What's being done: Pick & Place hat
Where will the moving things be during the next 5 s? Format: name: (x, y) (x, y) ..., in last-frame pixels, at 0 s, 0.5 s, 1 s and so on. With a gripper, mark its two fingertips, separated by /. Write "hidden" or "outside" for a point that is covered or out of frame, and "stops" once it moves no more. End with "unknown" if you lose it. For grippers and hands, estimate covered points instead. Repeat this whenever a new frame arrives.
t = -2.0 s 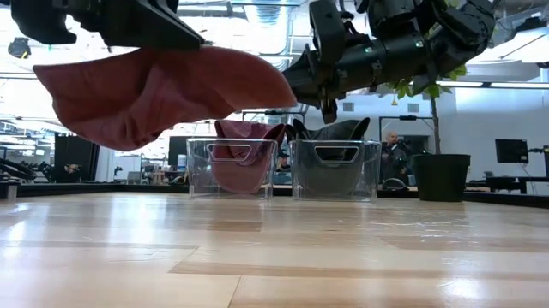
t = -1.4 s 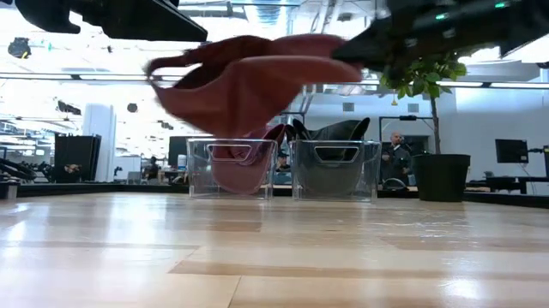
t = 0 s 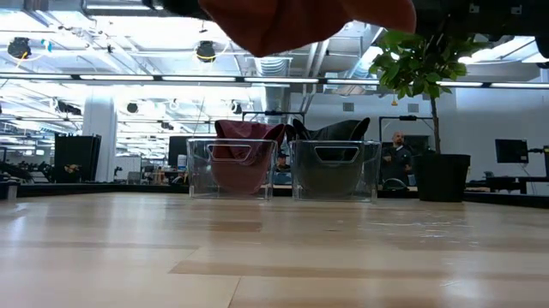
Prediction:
red baseball cap: (302, 13) (300, 12) (301, 12) (304, 14) (308, 18) (312, 23) (313, 21) (310, 8) (310, 4) (312, 8) (314, 9)
robot's left gripper: (220, 21)/(220, 21) (242, 3)/(242, 3) outside outside outside (244, 15)/(244, 15) outside outside (262, 5)/(262, 5) outside outside
robot's right gripper: (382, 6)/(382, 6) (371, 14)/(371, 14) (359, 17)/(359, 18) (373, 8)/(373, 8) (376, 0)/(376, 0) outside (382, 7)/(382, 7) outside outside (379, 6)/(379, 6) outside

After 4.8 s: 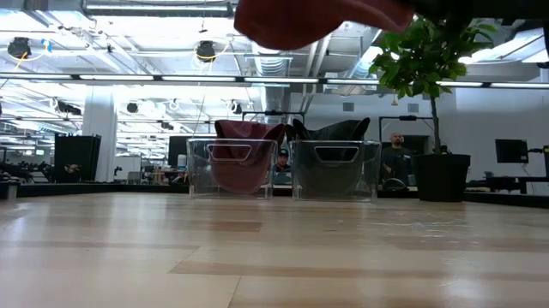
red baseball cap: (313, 12) (316, 5) hidden hidden hidden hidden hidden hidden hidden (278, 1) (273, 14)
robot's left gripper: outside (220, 19)/(220, 19) outside outside outside outside outside outside outside outside (248, 13)/(248, 13)

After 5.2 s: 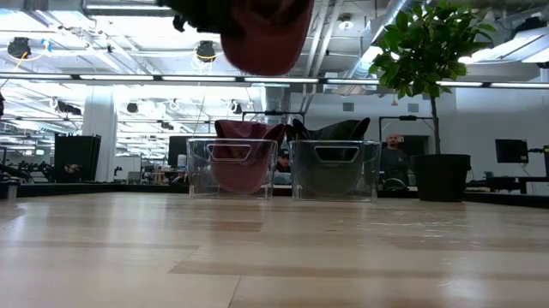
red baseball cap: (269, 22) (265, 40) (267, 41) (268, 41) (268, 41) (273, 44) (278, 49) (268, 64) (250, 101) (239, 131) (241, 146)
robot's left gripper: (242, 33)/(243, 33) (235, 57)/(235, 56) (237, 51)/(238, 51) (238, 54)/(238, 54) (238, 53)/(239, 53) (238, 52)/(241, 52) (216, 32)/(227, 31) outside outside outside outside
robot's right gripper: outside outside outside (273, 1)/(282, 12) (284, 3)/(284, 4) outside outside/(282, 0) (274, 18)/(274, 18) (249, 55)/(249, 55) (240, 88)/(240, 88) (244, 112)/(244, 112)

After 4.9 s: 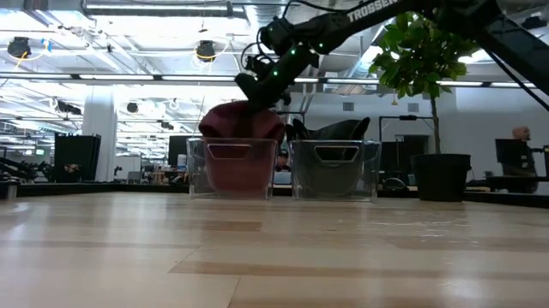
robot's left gripper: outside outside (166, 4)/outside (173, 15)/(172, 4) (177, 22)/(177, 13) stops
robot's right gripper: (243, 113)/(243, 113) (253, 114)/(254, 114) (248, 113)/(252, 113) (250, 114)/(259, 113) (253, 114)/(263, 111) (256, 114)/(266, 110) (257, 115)/(265, 112) (258, 99)/(268, 96) (266, 104)/(277, 103) (253, 76)/(258, 77) (237, 85)/(241, 86)

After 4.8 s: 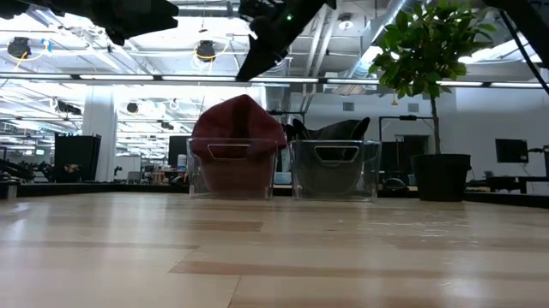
robot's left gripper: (177, 23)/(178, 12) (177, 23)/(178, 12) (178, 22)/(178, 11) (178, 22)/(178, 11) (178, 21)/(178, 11) (179, 15)/(175, 0) (181, 20)/(179, 6) (182, 21)/(181, 7) (186, 29)/(185, 17) (185, 33)/(184, 21) (179, 8)/outside
robot's right gripper: (240, 77)/(244, 79) (237, 124)/(239, 121) (252, 102)/(252, 102) (275, 111)/(275, 111) (246, 70)/(246, 70) (237, 90)/(237, 90) (253, 111)/(253, 111) (262, 120)/(262, 120) (261, 131)/(261, 131) (264, 125)/(264, 125) (262, 80)/(262, 80)

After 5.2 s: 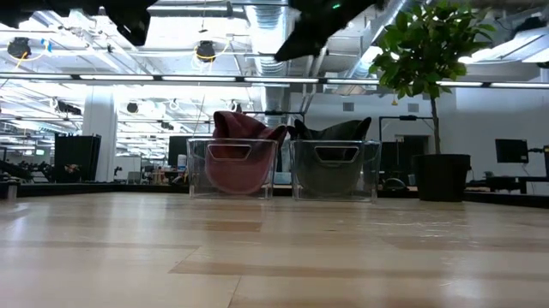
robot's left gripper: outside (174, 57)/(166, 40) (156, 61)/(145, 43) stops
robot's right gripper: (273, 61)/(273, 61) (368, 7)/(368, 7) (439, 61)/(439, 61) (456, 61)/(456, 61) stops

